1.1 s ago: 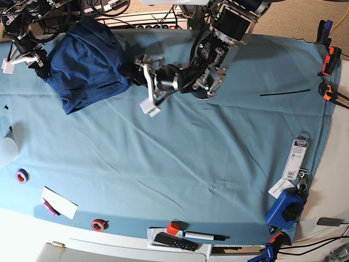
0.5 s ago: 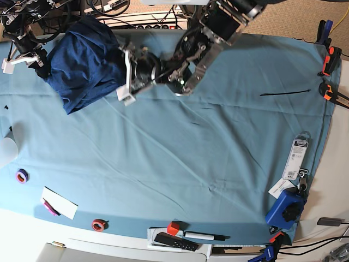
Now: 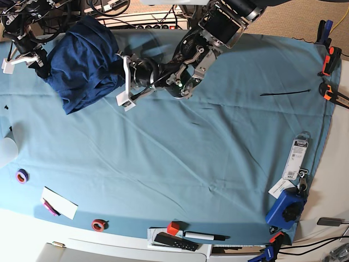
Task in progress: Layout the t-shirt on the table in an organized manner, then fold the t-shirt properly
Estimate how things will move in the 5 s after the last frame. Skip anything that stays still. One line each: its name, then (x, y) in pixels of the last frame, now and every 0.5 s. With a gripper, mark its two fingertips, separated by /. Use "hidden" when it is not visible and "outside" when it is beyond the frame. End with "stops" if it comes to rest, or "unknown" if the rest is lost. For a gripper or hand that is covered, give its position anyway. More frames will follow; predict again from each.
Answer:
dark blue t-shirt: (84, 64) (81, 70) (88, 82) (89, 88) (83, 81) (84, 79) (85, 79) (85, 79) (85, 79) (83, 79) (77, 79)
robot's left gripper: (113, 75)/(112, 74) (109, 90)/(108, 89) (117, 114)/(116, 113) (114, 127)/(113, 126) (107, 112)/(102, 105) (119, 134)/(107, 120) (124, 136)/(112, 124) stops
robot's right gripper: (51, 74)/(50, 73) (48, 77)/(47, 76) (58, 79)/(57, 78) (50, 74)/(49, 72) (47, 70)/(47, 69) (31, 77)/(27, 71) (62, 95)/(52, 93) (59, 89)/(51, 85) (59, 91)/(51, 86) (59, 88)/(58, 88) (47, 86)/(46, 85)

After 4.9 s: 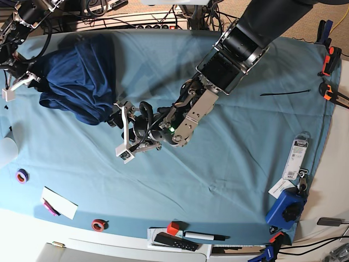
dark blue t-shirt: (80, 80) (67, 77) (53, 74) stops
robot's left gripper: (123, 138)/(110, 126) (123, 139)/(110, 126) (123, 139)/(110, 126) (126, 140)/(114, 127) (135, 167)/(135, 166) (199, 159)/(199, 158) (261, 98)/(260, 98) (276, 32)/(276, 32) (282, 2)/(282, 2) outside outside
robot's right gripper: (49, 86)/(48, 85) (39, 85)/(38, 85) (20, 80)/(19, 79) (10, 87)/(4, 81) outside outside (9, 67)/(3, 66) (36, 34)/(29, 35) (100, 2)/(94, 4) outside outside

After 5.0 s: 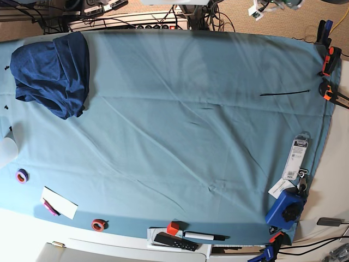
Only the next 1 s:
robot's left gripper: outside (248, 13)/(248, 13) (232, 21)/(231, 21)
robot's right gripper: outside outside (140, 6)/(138, 6)

